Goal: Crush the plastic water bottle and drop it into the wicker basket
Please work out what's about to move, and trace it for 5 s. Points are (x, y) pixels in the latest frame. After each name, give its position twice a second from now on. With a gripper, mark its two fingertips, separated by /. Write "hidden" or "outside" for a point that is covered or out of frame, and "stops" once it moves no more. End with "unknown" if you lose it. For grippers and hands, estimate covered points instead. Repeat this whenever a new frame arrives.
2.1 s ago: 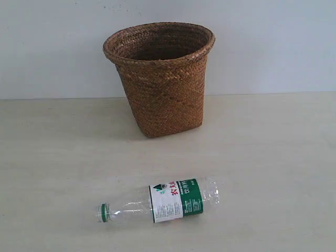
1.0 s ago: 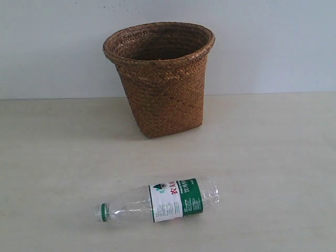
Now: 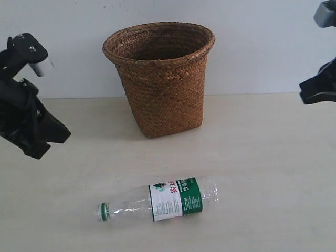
robot's left gripper: (65, 135)/(66, 137) (94, 168)/(95, 184) (103, 178)/(101, 214) (108, 186)/(105, 221) (115, 194)/(114, 225) (116, 203)/(115, 220) (116, 204)/(115, 221) (116, 204)/(115, 221) (116, 205)/(115, 222) stops
robot's right gripper: (303, 100)/(303, 100) (227, 135)/(227, 135) (208, 154)/(208, 154) (207, 160)/(207, 160) (207, 160)/(207, 160) (185, 162)/(185, 162) (168, 183)/(168, 183) (171, 199)/(171, 199) (175, 213)/(175, 213) (175, 204)/(175, 204) (161, 186)/(161, 186)

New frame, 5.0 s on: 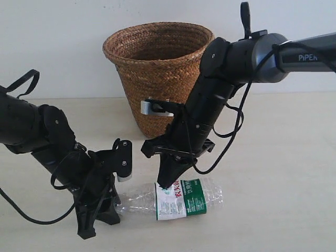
clear plastic water bottle: (164, 201) (164, 200) (161, 204) (160, 206) (160, 205) (162, 200) (161, 143) (155, 6) (162, 44) (169, 81) hidden
robot's left gripper: (116, 207)/(115, 224) (116, 207)/(115, 224) (115, 208)/(114, 225) (115, 209)/(113, 226) (114, 210)/(112, 227) (115, 209)/(114, 226) (120, 183)/(118, 201) (116, 23)/(126, 39) (108, 2)/(139, 41) (99, 46)/(101, 50) (17, 82)/(19, 85)
robot's right gripper: (161, 186)/(161, 186) (154, 188)/(154, 188) (152, 206)/(152, 206) (152, 212)/(152, 212) (151, 212)/(151, 212) (167, 158)/(167, 158) (263, 149)/(263, 149) (275, 135)/(275, 135) (268, 144)/(268, 144) (279, 144)/(279, 144) outside

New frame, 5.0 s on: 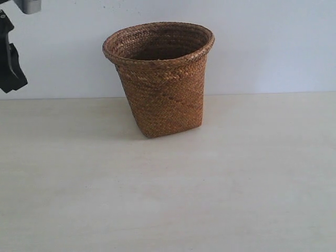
robot's left gripper: (17, 82)/(19, 85) outside outside outside outside outside outside outside outside stops

